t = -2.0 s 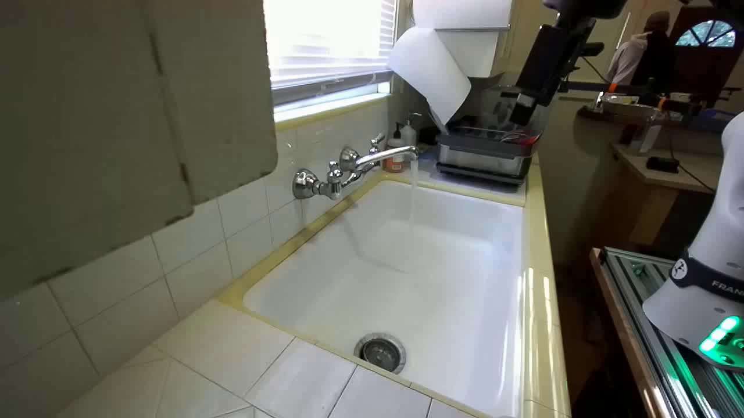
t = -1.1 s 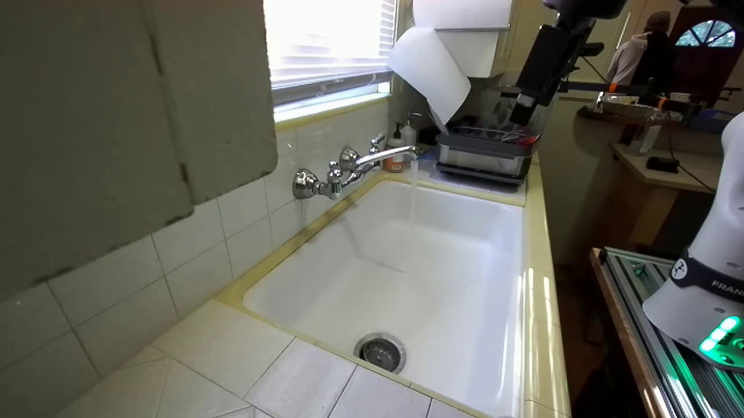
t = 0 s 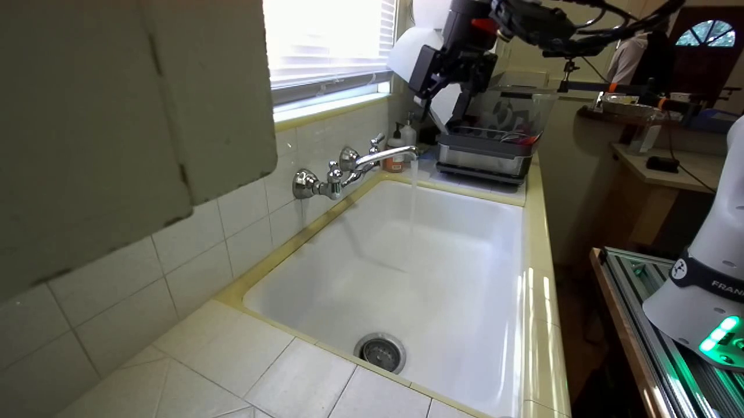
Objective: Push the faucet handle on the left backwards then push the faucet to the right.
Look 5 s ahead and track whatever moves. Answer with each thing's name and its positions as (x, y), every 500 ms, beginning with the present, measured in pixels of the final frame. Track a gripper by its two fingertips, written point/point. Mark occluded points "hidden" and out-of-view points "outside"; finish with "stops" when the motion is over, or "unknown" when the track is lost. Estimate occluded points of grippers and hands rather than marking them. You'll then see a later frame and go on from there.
gripper: (457, 116)/(422, 120) (438, 123)/(402, 128) (431, 125)/(393, 126) (409, 132)/(374, 135) (381, 141)/(347, 145) (357, 155)/(323, 162) (340, 169)/(307, 178) (337, 171)/(304, 181) (332, 178)/(298, 188) (326, 182)/(292, 192) (325, 181)/(290, 192)

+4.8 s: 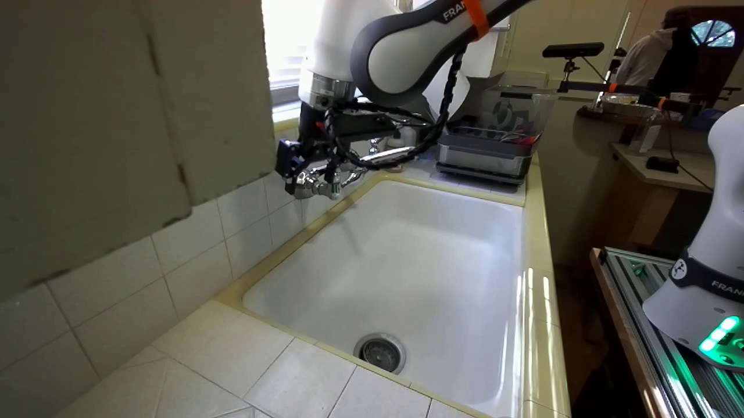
gripper: (326, 182)/(291, 192) (325, 181)/(290, 191) (325, 181)/(289, 190) (325, 176)/(289, 186) (339, 145)/(302, 155) (360, 122)/(324, 129) (388, 112)/(357, 117) (388, 113)/(357, 118) (391, 112)/(360, 116) (396, 120)/(368, 121) (412, 133)/(393, 137)

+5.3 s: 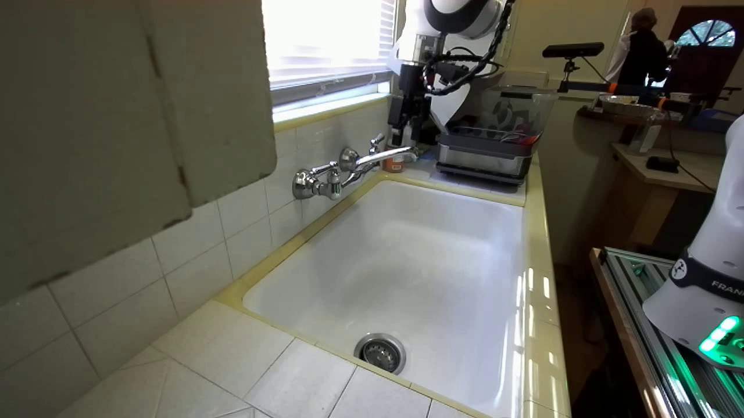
gripper: (414, 140)/(398, 146) (413, 152)/(399, 159) (407, 152)/(395, 160) (395, 154)/(383, 161) (398, 154)/(387, 159) (395, 156)/(380, 160) (394, 157)/(377, 161) (399, 158)/(384, 163) stops

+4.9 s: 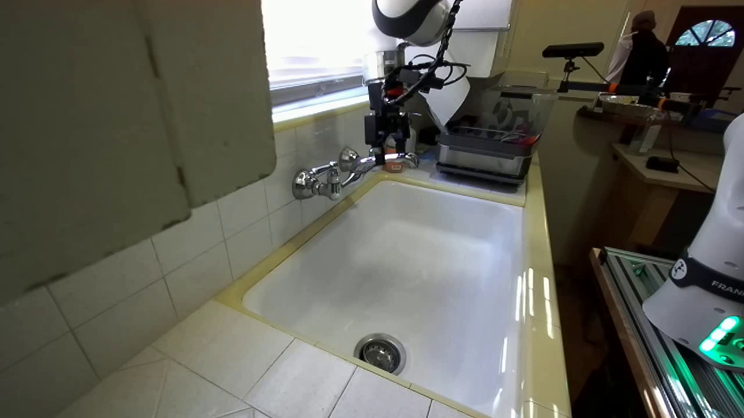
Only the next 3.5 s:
gripper: (400, 159)/(382, 165) (401, 159)/(382, 166) (401, 160)/(381, 166) (401, 159)/(381, 165) (406, 150)/(386, 157) (410, 129)/(392, 138) (413, 109)/(394, 117) (415, 101)/(395, 109)

